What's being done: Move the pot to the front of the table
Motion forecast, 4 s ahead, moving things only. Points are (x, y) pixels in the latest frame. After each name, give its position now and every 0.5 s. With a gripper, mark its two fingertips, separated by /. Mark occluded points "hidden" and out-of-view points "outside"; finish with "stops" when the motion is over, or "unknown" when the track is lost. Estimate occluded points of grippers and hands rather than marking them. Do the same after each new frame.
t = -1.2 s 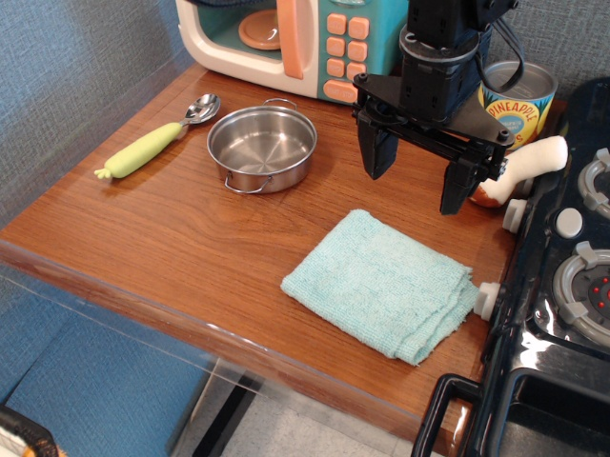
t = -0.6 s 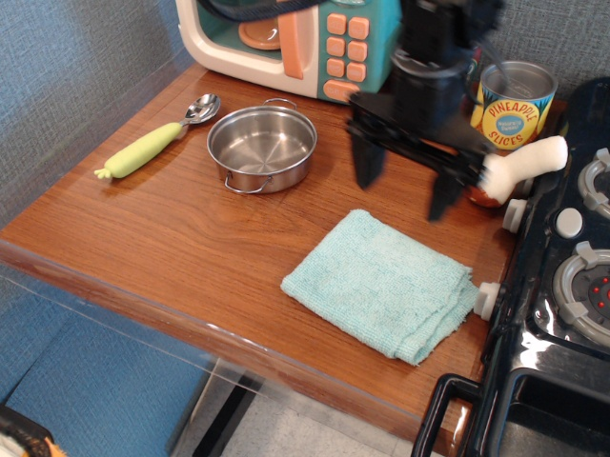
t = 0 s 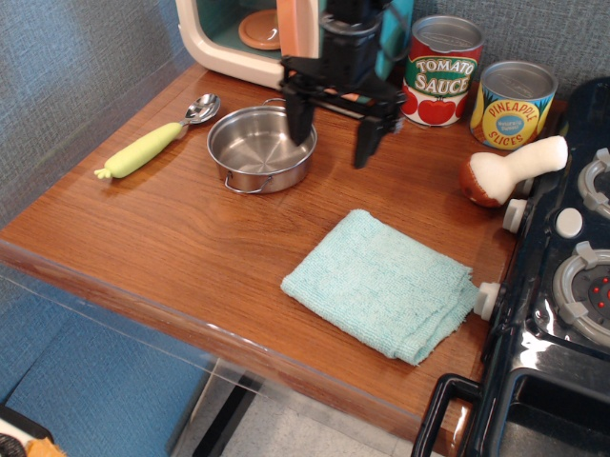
small steel pot: (262, 148) (262, 148) (259, 150) (254, 131) (209, 135) (126, 190) (124, 218) (130, 223) (132, 224)
black robot gripper: (297, 144)/(359, 168) (276, 158)/(327, 179) (288, 174)/(311, 185) (295, 158)/(306, 165) (255, 157)/(268, 164) (172, 209)/(184, 216) (168, 239)/(182, 247) (167, 219)/(204, 237) (163, 191)/(224, 219)

